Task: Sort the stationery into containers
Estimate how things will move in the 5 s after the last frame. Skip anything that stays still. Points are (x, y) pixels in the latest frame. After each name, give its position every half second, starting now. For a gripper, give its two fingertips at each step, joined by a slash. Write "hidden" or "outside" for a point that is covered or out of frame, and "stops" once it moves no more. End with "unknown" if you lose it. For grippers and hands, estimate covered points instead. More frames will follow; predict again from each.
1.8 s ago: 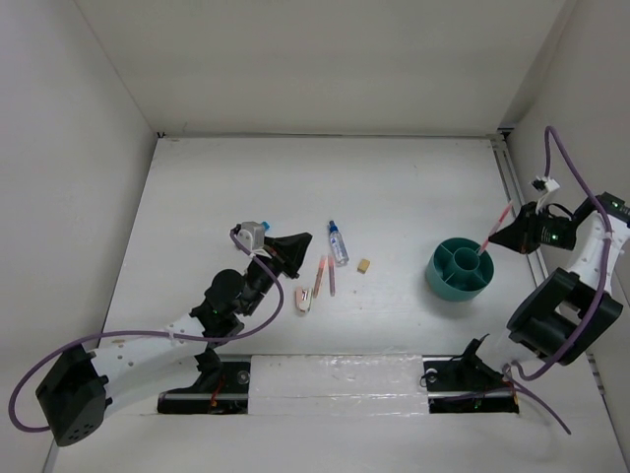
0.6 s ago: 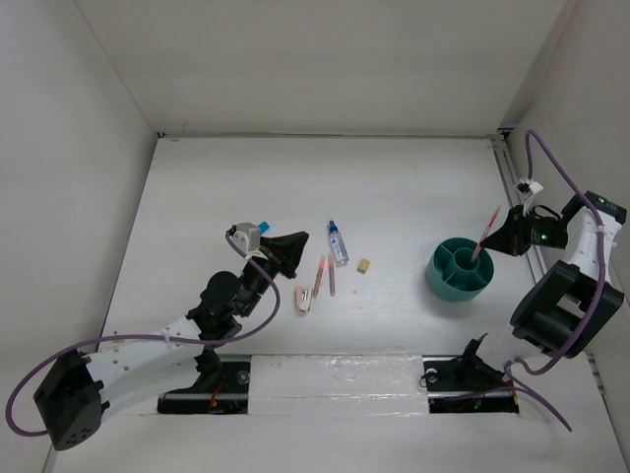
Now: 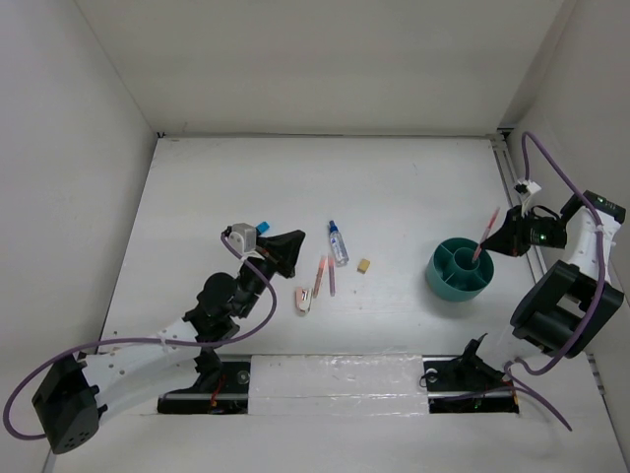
pink pen: (486, 235) (479, 249) (477, 258) stops
robot's left gripper: (300, 230)/(302, 231) (297, 230)/(299, 231) (280, 231)/(311, 237) (266, 236)/(298, 227) (256, 249)/(289, 233) (297, 246)/(333, 244) (307, 249)/(336, 252) (309, 256)/(330, 258) (312, 263)/(326, 265) (318, 262)/(321, 262) (320, 257)/(323, 258)
robot's right gripper: (481, 245)/(483, 244) (478, 246)/(483, 243) (482, 235)/(497, 224) (452, 201)/(475, 178) (367, 218)/(390, 198) (410, 180)/(442, 164) (444, 194)/(479, 176) (441, 203)/(474, 184) (439, 206)/(471, 186) stops

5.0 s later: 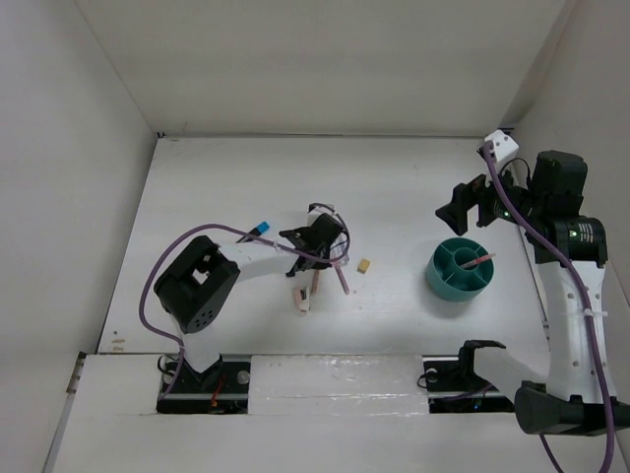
orange pen: (318, 273) (347, 238) (379, 239) (388, 244) (395, 245) (396, 240) (398, 237) (400, 234) (454, 213) (464, 229) (473, 246)
robot's left gripper: (319, 260)/(321, 260) (354, 219)/(356, 220) (388, 224)/(390, 226) (395, 226)/(397, 229) (405, 233)/(407, 236) (405, 225)/(407, 227) (405, 224)/(407, 226) (392, 208)/(424, 236) (368, 214)/(406, 238) (342, 232)/(382, 242) (338, 240)/(377, 249)
robot's right gripper: (437, 209)/(467, 188) (427, 211)/(450, 188) (421, 205)/(435, 185) (410, 217)/(420, 202) (408, 218)/(416, 207) (403, 222)/(407, 216) (404, 220)/(405, 218) (406, 219)/(407, 217) (454, 204)/(456, 201) (487, 224)/(490, 222) (478, 239)/(481, 237)

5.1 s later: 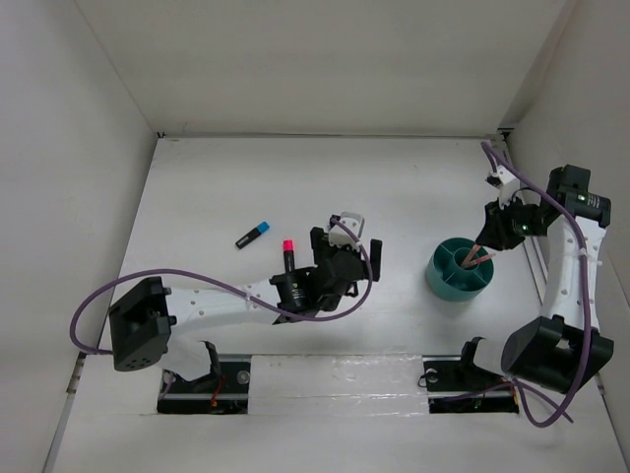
orange pen: (474, 249) (463, 254) stops
mauve pen: hidden hidden (340, 275) (340, 275) hidden hidden hidden hidden hidden hidden (411, 210)
robot's left gripper: (338, 241)/(377, 250) (339, 250)/(377, 257) (326, 257)/(362, 256) (330, 267)/(363, 258) (329, 284)/(357, 273) (337, 285)/(351, 278) (342, 283)/(345, 281) (342, 285)/(344, 284) (338, 301)/(340, 301) (374, 242)/(376, 242) (405, 226)/(408, 227)
robot's right gripper: (476, 241)/(481, 238) (471, 242)/(486, 231) (462, 230)/(480, 210) (457, 233)/(475, 213) (457, 234)/(476, 214) (457, 237)/(476, 216) (457, 239)/(476, 218) (455, 239)/(473, 217) (448, 230)/(464, 208) (438, 216)/(450, 196) (426, 199)/(437, 175)

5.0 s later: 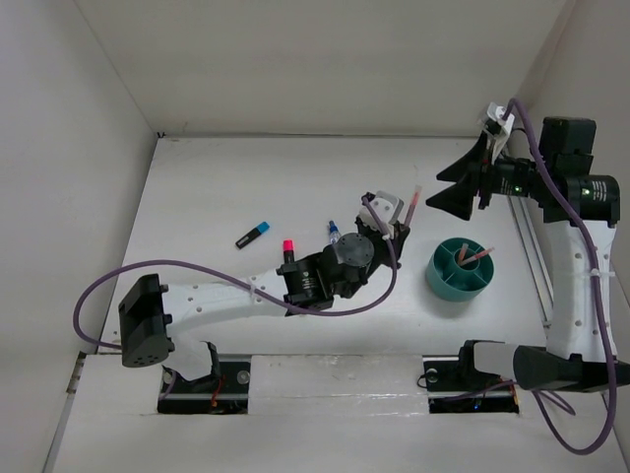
mauve pen: (411, 210) (414, 209) (418, 209) (418, 212) (437, 217) (475, 233) (471, 247) (462, 253) stops
robot's left gripper: (405, 226)/(408, 227) (411, 225)/(413, 226) (413, 226)/(415, 227) (415, 226)/(417, 227) (394, 216)/(433, 236) (340, 246)/(379, 253) (322, 263)/(359, 268) (320, 268)/(356, 272) (319, 267)/(356, 270) (306, 266)/(342, 258) (266, 227)/(298, 210)
robot's right gripper: (426, 199)/(437, 175) (418, 197)/(426, 179) (419, 193)/(423, 183) (416, 195)/(417, 191) (421, 194)/(423, 190) (476, 213)/(480, 211) (467, 229)/(469, 225) (465, 238)/(468, 231) (460, 249)/(475, 221) (493, 193)/(538, 167) (442, 181)/(478, 166)

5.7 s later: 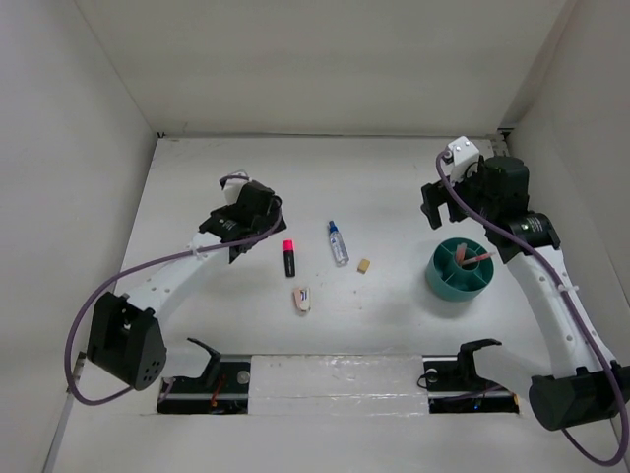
blue-capped black highlighter: hidden hidden (252, 235) (252, 235) (250, 231) (256, 226) (288, 222) (375, 215) (397, 204) (405, 202) (416, 205)
robot's left gripper: (241, 236)/(275, 223) (215, 217)/(250, 215) (228, 234)/(259, 236) (230, 234)/(259, 236) (241, 235)/(255, 237) (247, 234)/(253, 234) (278, 225)/(285, 226) (371, 222)/(378, 226) (391, 213)/(399, 217) (399, 207)/(407, 211) (412, 212)/(419, 216)
robot's right gripper: (422, 206)/(454, 187) (417, 205)/(448, 185) (416, 207)/(446, 186) (417, 208)/(446, 185) (416, 208)/(446, 185) (416, 208)/(445, 185) (411, 212)/(439, 188) (417, 196)/(443, 168) (410, 196)/(426, 179) (407, 199)/(417, 186) (407, 197)/(409, 194)

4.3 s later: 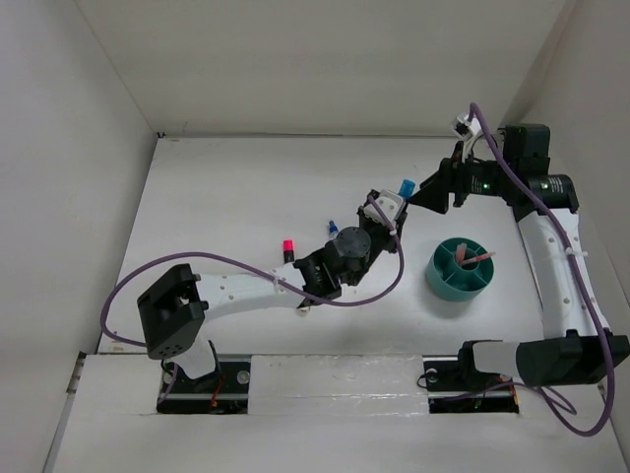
blue-capped black highlighter: (401, 200) (414, 205) (420, 205) (459, 199) (472, 212) (467, 222) (466, 233) (466, 242) stops
robot's left gripper: (397, 208)/(404, 212) (411, 210)/(419, 215) (402, 207)/(424, 218) (374, 217)/(413, 232) (334, 250)/(371, 264) (323, 249)/(361, 258) (315, 251)/(353, 259) (304, 250)/(343, 251) (271, 259)/(306, 247) (271, 265)/(304, 255) (277, 257)/(310, 249)
robot's right gripper: (409, 198)/(420, 185) (407, 196)/(411, 191) (412, 195)/(414, 192) (455, 187)/(459, 183) (463, 208)/(466, 204) (456, 216)/(458, 212) (455, 228)/(457, 223) (453, 237)/(462, 214) (460, 175)/(493, 152) (443, 177)/(476, 158) (434, 186)/(463, 167)

